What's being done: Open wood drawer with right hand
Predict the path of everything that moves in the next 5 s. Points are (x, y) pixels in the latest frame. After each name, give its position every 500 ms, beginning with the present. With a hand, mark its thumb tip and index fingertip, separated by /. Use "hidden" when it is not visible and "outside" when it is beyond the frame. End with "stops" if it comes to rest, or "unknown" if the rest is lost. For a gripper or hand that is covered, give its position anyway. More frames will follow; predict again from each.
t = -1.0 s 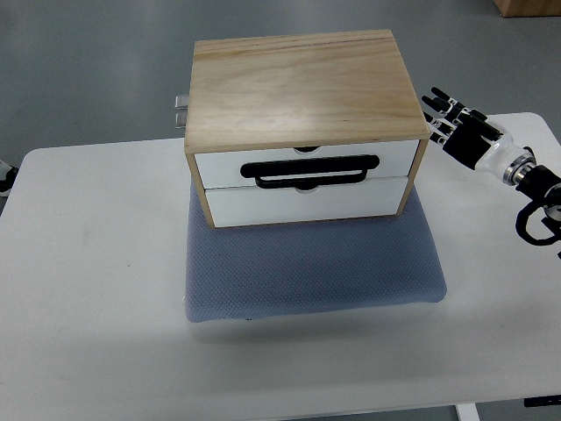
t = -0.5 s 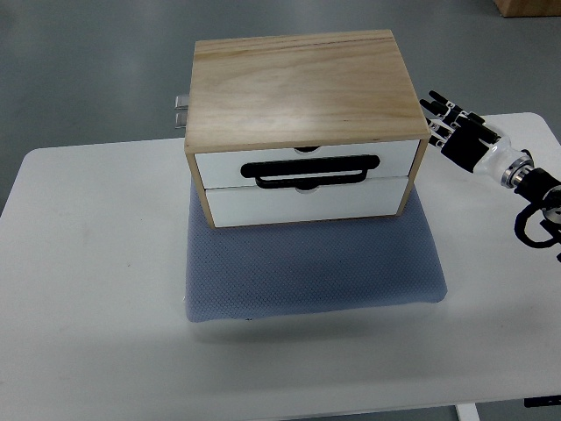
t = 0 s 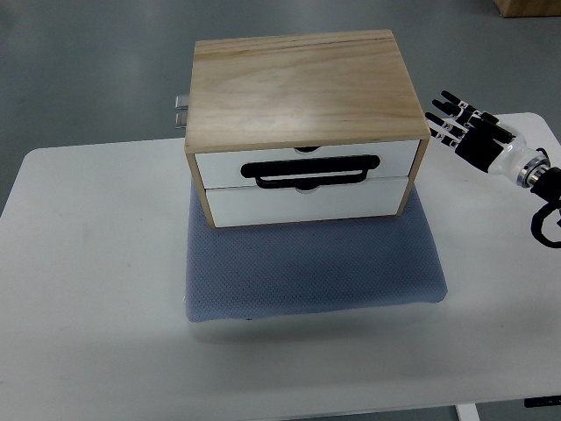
black and white robot hand: (472, 122)/(443, 93) (497, 124)/(470, 96) (517, 120)/(496, 85) (557, 109)/(526, 102) (511, 106)/(481, 83) (433, 148)/(395, 106) (378, 193)/(334, 140) (355, 216)/(308, 159) (346, 219)/(302, 163) (344, 219)/(303, 165) (345, 224)/(305, 172)

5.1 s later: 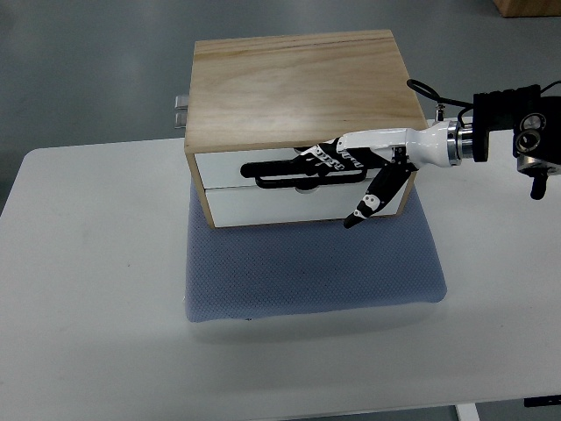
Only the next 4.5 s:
white-fronted wooden drawer with black handle: (307, 164) (306, 169) (305, 178) (307, 186) (309, 190) stops
black and white robot hand: (345, 225)/(305, 174) (345, 237)/(302, 184) (347, 254)/(298, 201) (350, 273)/(297, 219) (359, 279)/(300, 224) (381, 205)/(328, 148) (410, 142)/(368, 94) (438, 119)/(407, 86) (460, 104)/(438, 84) (455, 123)/(434, 103)

